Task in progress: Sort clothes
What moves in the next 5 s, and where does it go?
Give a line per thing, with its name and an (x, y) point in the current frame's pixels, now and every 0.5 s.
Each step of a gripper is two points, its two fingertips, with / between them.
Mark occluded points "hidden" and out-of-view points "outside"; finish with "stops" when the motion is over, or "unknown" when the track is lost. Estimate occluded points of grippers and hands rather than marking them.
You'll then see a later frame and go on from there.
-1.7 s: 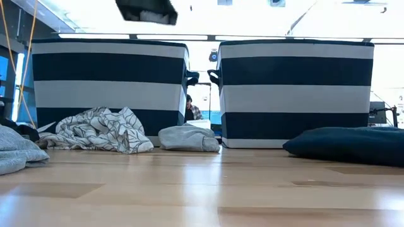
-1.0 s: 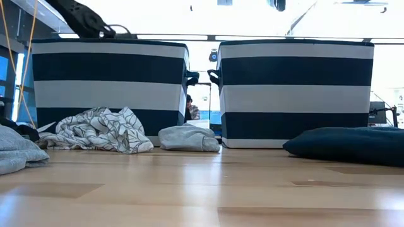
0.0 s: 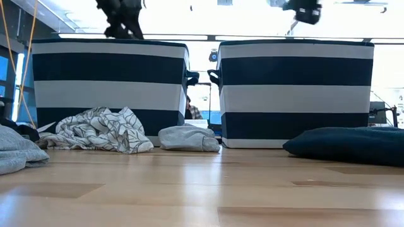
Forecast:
navy garment: (353, 146) (339, 138) (325, 129) (301, 111) (235, 53) (196, 18) (198, 20) (181, 14) hidden hidden hidden
left gripper: (125, 45)/(143, 41) (139, 31)/(149, 26) (154, 16)/(155, 12) (165, 4)/(160, 0) outside outside outside outside (131, 60)/(136, 59) (129, 56)/(138, 54) (126, 49)/(141, 45)
right gripper: outside outside outside (317, 91)/(328, 90) outside outside outside outside outside outside (217, 2)/(215, 17)

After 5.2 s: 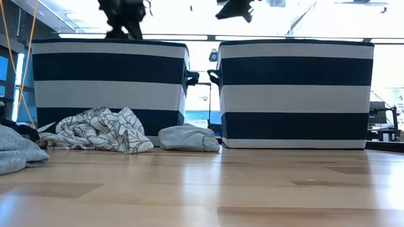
small light gray garment: (188, 139) (189, 135) (189, 130) (189, 126) (214, 23) hidden hidden hidden hidden hidden hidden
left gripper: (125, 46)/(142, 42) (130, 32)/(140, 28) (136, 18)/(138, 14) (141, 4)/(136, 0) (145, 2)/(140, 0) (145, 3)/(140, 0) (144, 7)/(139, 0) (143, 8)/(139, 0) (143, 10)/(139, 0) (141, 16)/(141, 2) (101, 73)/(118, 66)
right gripper: (217, 2)/(215, 17) (207, 37)/(209, 48) (198, 72)/(202, 78) (188, 107)/(196, 108) outside (276, 45)/(282, 47) (261, 75)/(268, 77) (252, 79)/(273, 83) (263, 38)/(278, 41) (248, 6)/(258, 17) (255, 3)/(258, 9)

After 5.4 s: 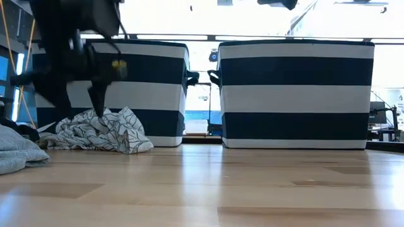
white leaf-patterned cloth: (101, 132) (117, 134) (193, 108) (202, 83) (230, 64) (266, 26) (280, 25) hidden hidden hidden hidden
left gripper: (69, 118)/(100, 117) (109, 141)/(125, 140) (182, 55)/(189, 50) (205, 5)/(211, 3) outside outside outside outside outside outside outside
right gripper: (260, 0)/(258, 3) outside outside (226, 14)/(232, 18) outside outside outside (302, 79)/(311, 80) (298, 79)/(312, 81) (294, 79)/(312, 82) (275, 67)/(295, 70)

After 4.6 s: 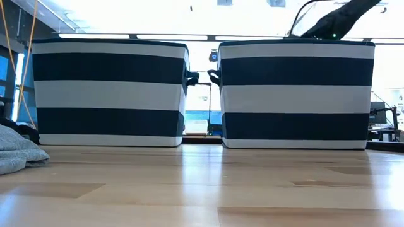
large heather gray garment: (15, 151) (15, 151) (15, 151) (15, 152) (155, 104) (175, 68) (171, 44) (223, 34) (265, 26) hidden hidden
right gripper: (292, 76)/(312, 79) (271, 64)/(290, 68) outside outside (239, 0)/(245, 1) outside outside outside (276, 26)/(284, 27) (293, 71)/(307, 72) (282, 63)/(301, 66)

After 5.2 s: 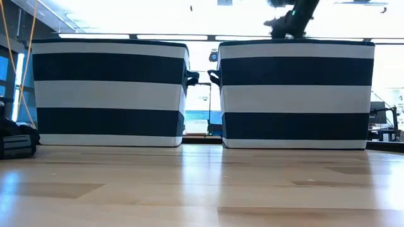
black garment with gray stripes: (14, 139) (14, 139) (14, 139) (17, 141) (57, 107) (207, 3) (125, 21) hidden hidden hidden hidden
left gripper: outside outside outside (1, 137)/(10, 136) (44, 35)/(54, 33) outside outside (133, 48)/(139, 46) (114, 68)/(136, 64) (131, 39)/(145, 35) outside
right gripper: (273, 58)/(292, 62) (281, 62)/(300, 66) outside outside outside outside outside outside outside outside outside

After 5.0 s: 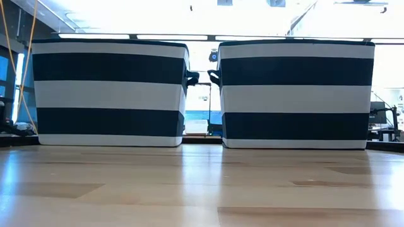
left gripper: outside outside outside outside outside outside outside (105, 58)/(121, 51) (121, 21)/(127, 8) outside outside

